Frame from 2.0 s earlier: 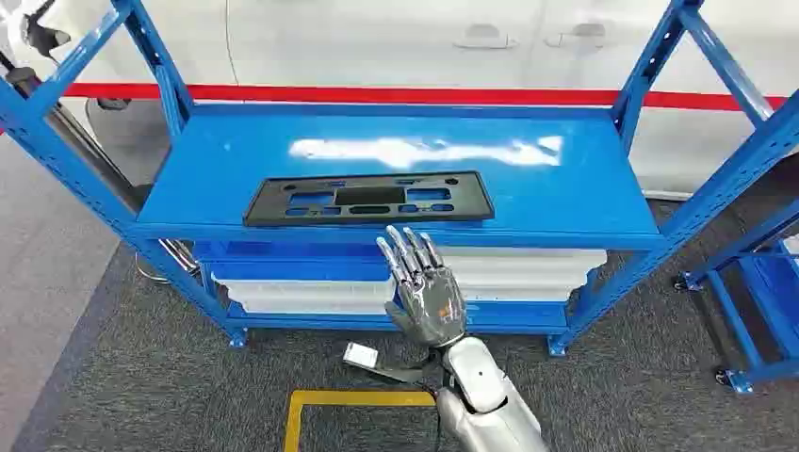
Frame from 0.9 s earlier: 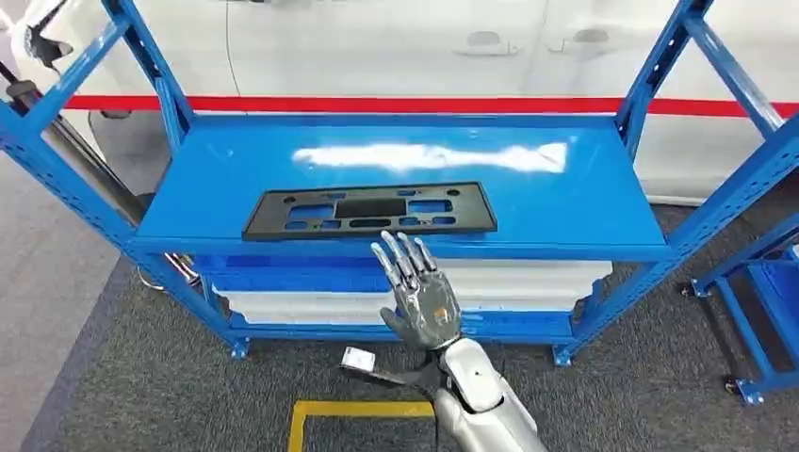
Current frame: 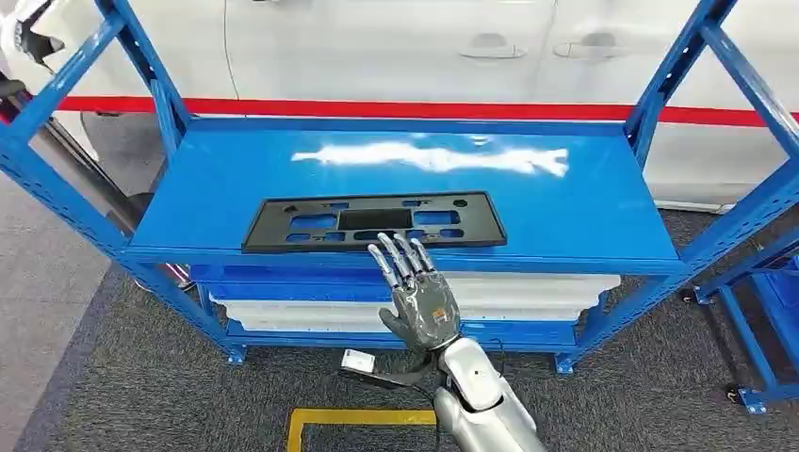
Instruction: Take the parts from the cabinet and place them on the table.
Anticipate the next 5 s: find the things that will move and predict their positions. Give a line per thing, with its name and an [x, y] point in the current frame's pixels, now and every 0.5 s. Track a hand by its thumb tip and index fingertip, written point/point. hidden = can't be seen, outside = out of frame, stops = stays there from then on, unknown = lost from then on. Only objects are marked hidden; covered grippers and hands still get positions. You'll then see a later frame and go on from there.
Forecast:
black license plate holder: [376, 221] [381, 250] [380, 283] [381, 288] [378, 270] [371, 259] [362, 226] [355, 173] [410, 193] [423, 219] [428, 229]
right robot hand: [381, 310]/[371, 246] [385, 307]/[376, 241] [402, 305]/[387, 238] [407, 297]/[391, 237] [424, 272]/[415, 243] [424, 271]/[412, 247] [417, 270]/[415, 247] [400, 269]/[419, 250] [420, 290]/[445, 267] [428, 319]/[451, 297] [431, 331]/[455, 307]

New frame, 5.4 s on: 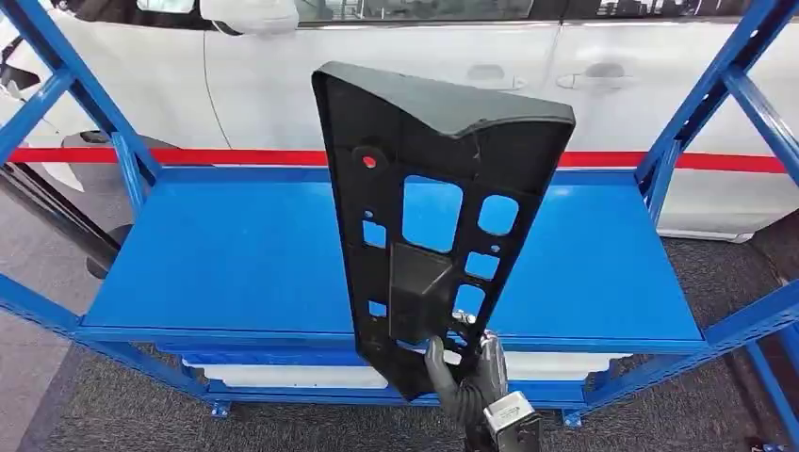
black license plate holder: [432, 237] [437, 243] [447, 242] [455, 245] [479, 259] [500, 269] [510, 274] [521, 275] [529, 275] [539, 277] [546, 278]
right robot hand: [434, 340]/[458, 316] [434, 347]/[463, 322] [436, 347]/[464, 322] [439, 350]/[467, 324] [451, 365]/[481, 341] [463, 375]/[494, 352] [466, 382]/[498, 358] [473, 384]/[504, 361] [481, 386]/[511, 363] [488, 387]/[519, 365] [493, 387]/[525, 365]

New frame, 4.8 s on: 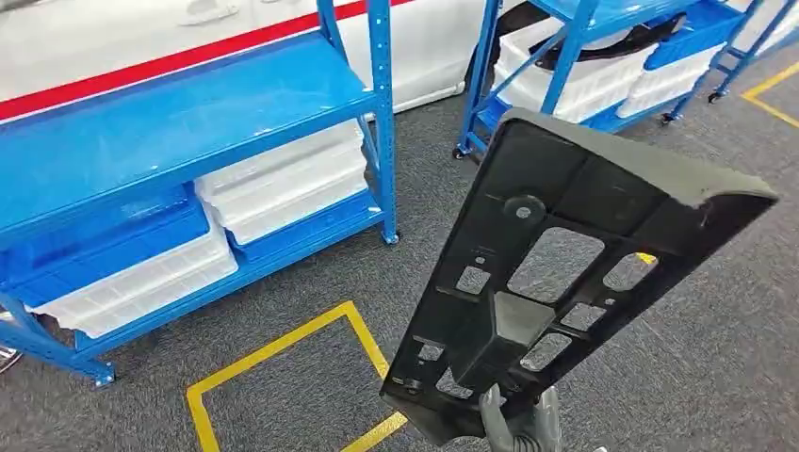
black license plate holder: [546, 278] [553, 281] [565, 283] [565, 281] [560, 281] [561, 278] [558, 274] [553, 276] [550, 279] [543, 282] [532, 283]
right robot hand: [492, 387]/[524, 365] [499, 389]/[532, 366] [508, 389]/[542, 367] [509, 387]/[542, 365] [507, 386]/[541, 364] [506, 385]/[540, 363] [504, 384]/[538, 361] [502, 384]/[535, 362] [501, 386]/[534, 364] [499, 390]/[531, 367] [493, 392]/[526, 369]

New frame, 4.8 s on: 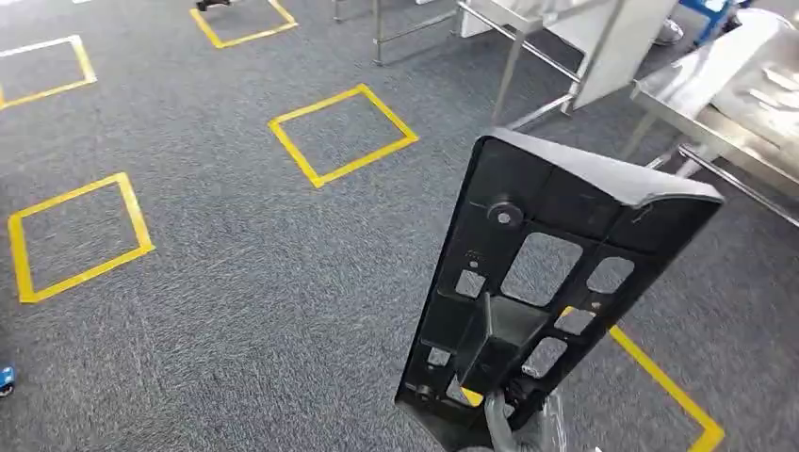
black license plate holder: [531, 285] [535, 281] [536, 279] [541, 275] [535, 277] [534, 275] [523, 275] [516, 275] [511, 253] [506, 251] [520, 203]
right robot hand: [493, 393]/[526, 370] [493, 391]/[526, 368] [493, 389]/[526, 365] [496, 386]/[528, 364] [493, 389]/[525, 365] [493, 390]/[524, 366] [489, 388]/[520, 364] [488, 386]/[518, 362] [503, 360]/[529, 340] [509, 353]/[534, 333] [548, 290]/[572, 274]

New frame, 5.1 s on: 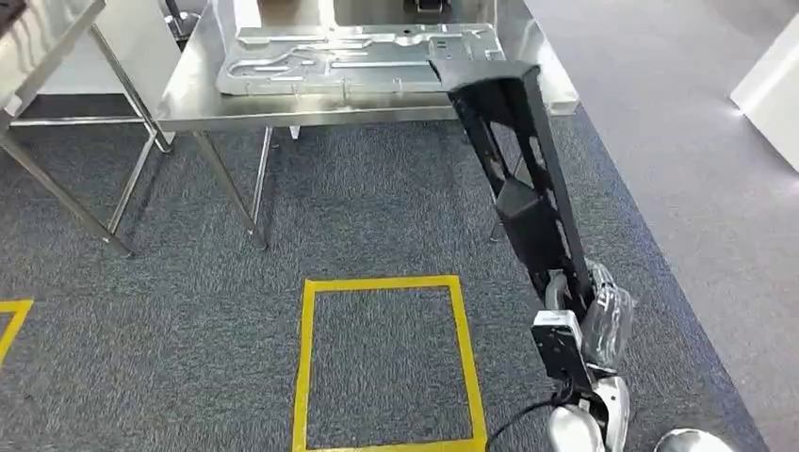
black license plate holder: [523, 194] [485, 222] [449, 239] [423, 213] [397, 187] [390, 174] [397, 173] [407, 185] [415, 193] [421, 197] [423, 202]
right robot hand: [556, 277]/[579, 262] [526, 268]/[529, 246] [498, 255]/[484, 226] [474, 226]/[459, 197] [450, 196]/[434, 167] [444, 182]/[428, 152] [450, 181]/[433, 151] [457, 192]/[441, 162] [465, 201]/[449, 172] [472, 207]/[456, 178] [473, 210]/[458, 181]

